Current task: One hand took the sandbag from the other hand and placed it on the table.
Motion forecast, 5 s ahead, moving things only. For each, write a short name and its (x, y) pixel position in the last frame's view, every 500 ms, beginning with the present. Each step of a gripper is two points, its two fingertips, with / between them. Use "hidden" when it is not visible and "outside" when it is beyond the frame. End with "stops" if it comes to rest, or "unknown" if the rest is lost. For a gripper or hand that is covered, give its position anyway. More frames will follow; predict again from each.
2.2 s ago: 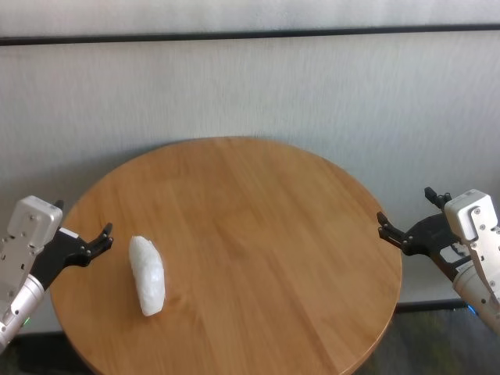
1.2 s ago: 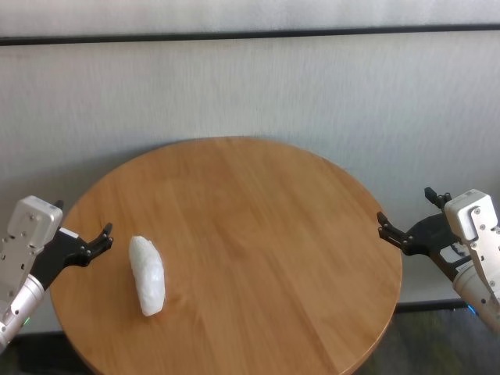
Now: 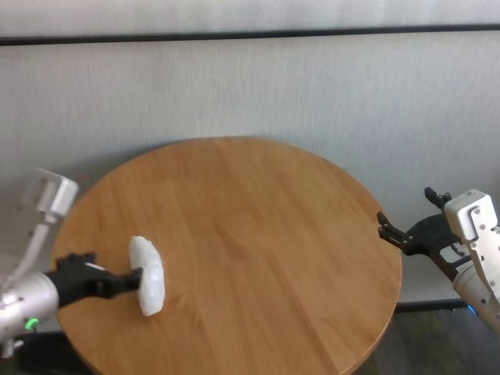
robot's left gripper: (95, 242)/(139, 258) (120, 253)/(165, 268) (130, 251)/(175, 265) (126, 256)/(171, 268) (125, 262)/(169, 274) (125, 258)/(169, 271) (127, 255)/(170, 268) (132, 253)/(174, 268) (133, 253)/(174, 268) (137, 255)/(169, 266) (140, 256)/(166, 265)

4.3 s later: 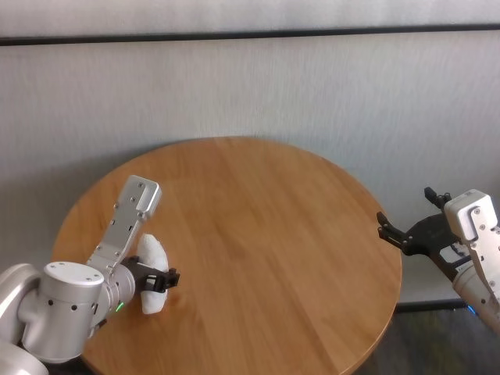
white sandbag: (153, 273) (154, 272) (154, 271) (154, 271) (154, 271) (161, 257) (207, 209) (251, 182) (258, 179) stops
robot's left gripper: (136, 255)/(170, 267) (139, 256)/(166, 265) (141, 257)/(165, 265) (142, 257)/(164, 265) (143, 257)/(163, 264) (152, 243)/(172, 250) (197, 194)/(217, 203) (244, 164)/(263, 177) stops
robot's right gripper: (377, 214)/(421, 192) (377, 214)/(421, 192) (377, 214)/(421, 192) (377, 214)/(421, 192) (377, 214)/(421, 192) (377, 214)/(421, 192) (377, 214)/(421, 192) (377, 214)/(421, 192) (377, 214)/(421, 192) (369, 206)/(413, 184) (351, 177)/(391, 165)

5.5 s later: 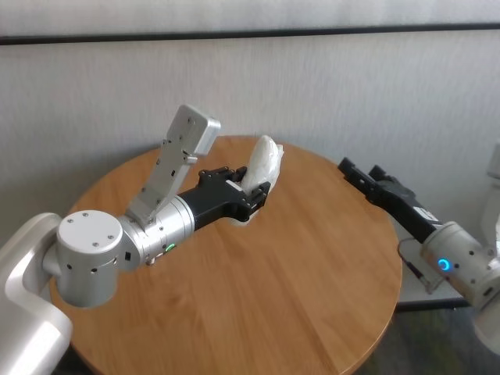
robot's right gripper: (335, 161)/(364, 165) (308, 159)/(329, 168) (291, 159)/(308, 171) (277, 157)/(292, 170) (266, 153)/(281, 166) (260, 151)/(275, 164) (256, 148)/(271, 161) (254, 149)/(269, 162) (254, 149)/(268, 161) stops

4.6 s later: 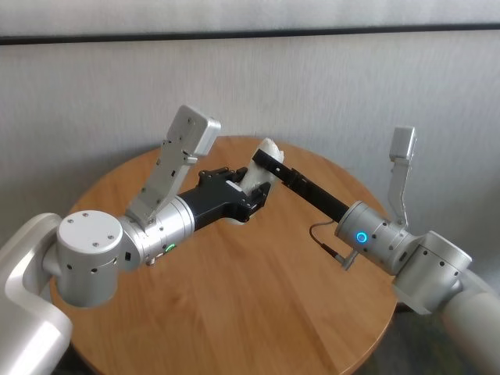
white sandbag: (256, 181) (257, 181) (257, 181) (255, 183) (257, 186) (280, 183) (307, 203) (324, 227) (328, 230) (323, 236) (298, 243)
robot's left gripper: (248, 164)/(266, 177) (248, 164)/(266, 177) (248, 164)/(266, 177) (246, 163)/(269, 178) (241, 159)/(274, 182) (231, 156)/(270, 182) (198, 150)/(240, 170) (179, 149)/(224, 165) stops
robot's right gripper: (256, 150)/(266, 159) (258, 150)/(267, 158) (259, 149)/(268, 157) (257, 151)/(266, 159) (259, 152)/(269, 160) (279, 151)/(292, 156) (300, 167)/(315, 167) (310, 202)/(327, 198) (312, 210)/(330, 204) (305, 211)/(325, 203) (301, 210)/(328, 200)

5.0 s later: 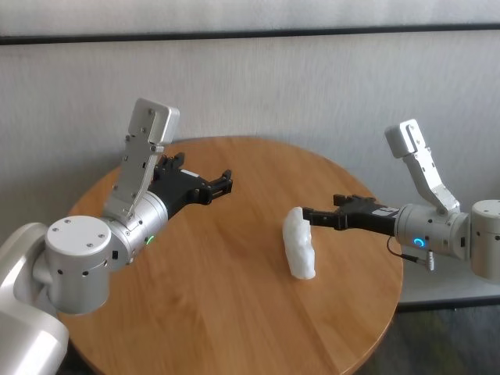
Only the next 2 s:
robot's right gripper: (301, 210)/(328, 200) (289, 194)/(318, 178) (265, 168)/(295, 146) (246, 166)/(276, 141) (244, 168)/(273, 143)

